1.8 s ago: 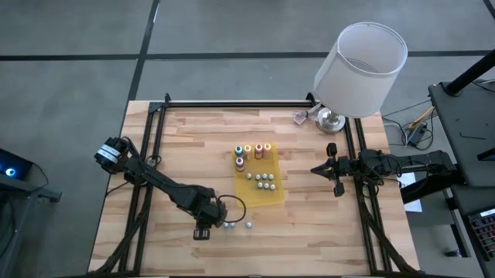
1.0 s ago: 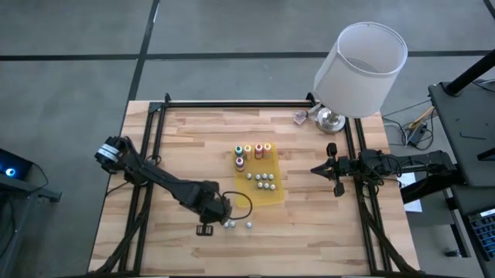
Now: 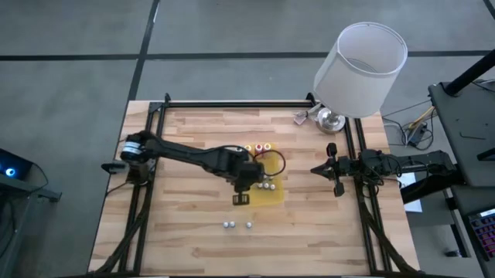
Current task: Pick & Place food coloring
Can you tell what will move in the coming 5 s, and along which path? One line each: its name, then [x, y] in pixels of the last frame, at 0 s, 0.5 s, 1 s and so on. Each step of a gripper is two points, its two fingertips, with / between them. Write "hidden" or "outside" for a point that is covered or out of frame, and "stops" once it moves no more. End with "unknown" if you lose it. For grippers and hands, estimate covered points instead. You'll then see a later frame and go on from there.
robot's left gripper: [250, 183]/[250, 185] [255, 184]/[255, 186] [253, 182]/[253, 184] [255, 182]/[255, 184] [256, 184]/[256, 186] [257, 184]/[256, 187] [258, 182]/[258, 187] [256, 179]/[255, 184] [257, 189]/[256, 194] [249, 203]/[249, 208] [237, 210]/[235, 222]

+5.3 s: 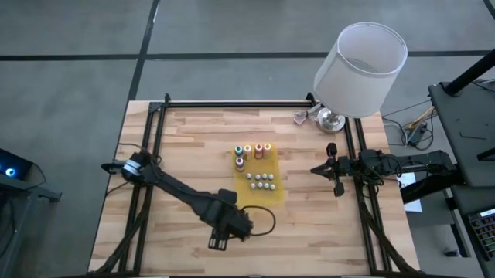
robot's left gripper: [231, 218]/[228, 230] [229, 221]/[226, 233] [229, 219]/[227, 230] [232, 221]/[231, 232] [231, 221]/[231, 232] [230, 224]/[230, 228] [229, 222]/[228, 225] [238, 209]/[238, 212] [246, 187]/[246, 190] [248, 181]/[248, 183] [251, 184]/[251, 186]

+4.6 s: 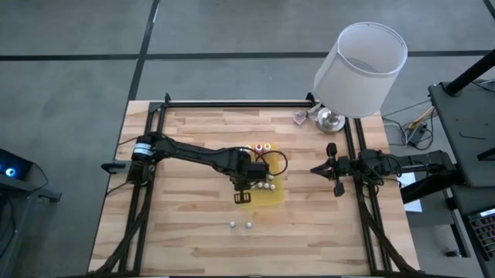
robot's left gripper: [248, 181]/[248, 183] [251, 186]/[250, 188] [250, 185]/[249, 187] [250, 181]/[249, 183] [250, 181]/[248, 183] [249, 182]/[248, 184] [250, 181]/[247, 185] [250, 178]/[247, 182] [254, 177]/[251, 182] [254, 200]/[251, 205] [249, 217]/[247, 222]

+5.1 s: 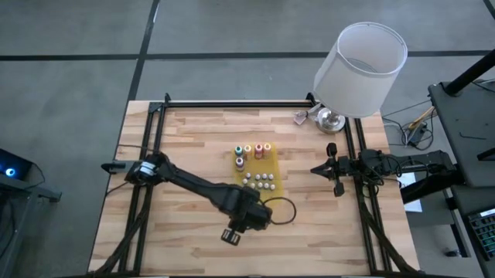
robot's left gripper: [248, 220]/[245, 226] [239, 230]/[236, 235] [233, 231]/[230, 237] [234, 227]/[231, 232] [235, 223]/[233, 228] [238, 223]/[236, 228] [237, 222]/[235, 227] stops

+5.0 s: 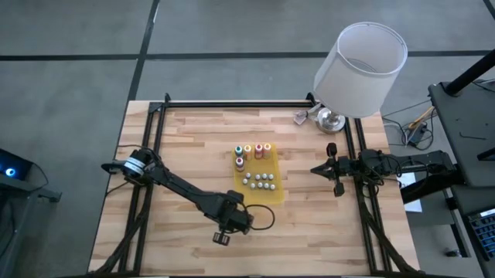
robot's left gripper: [237, 222]/[236, 224] [239, 208]/[239, 210] [246, 188]/[246, 189] [249, 190]/[248, 191] [249, 189]/[248, 190] [247, 188]/[246, 189] [249, 188]/[248, 189] [250, 187]/[249, 190] [250, 186]/[249, 190] [250, 184]/[248, 189] [254, 190]/[252, 195]

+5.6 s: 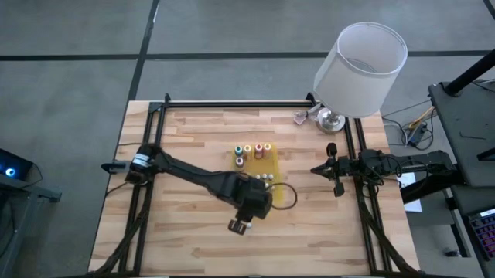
robot's left gripper: [257, 210]/[255, 215] [261, 219]/[259, 225] [257, 220]/[255, 225] [256, 219]/[255, 224] [257, 215]/[255, 225] [254, 220]/[252, 230] stops

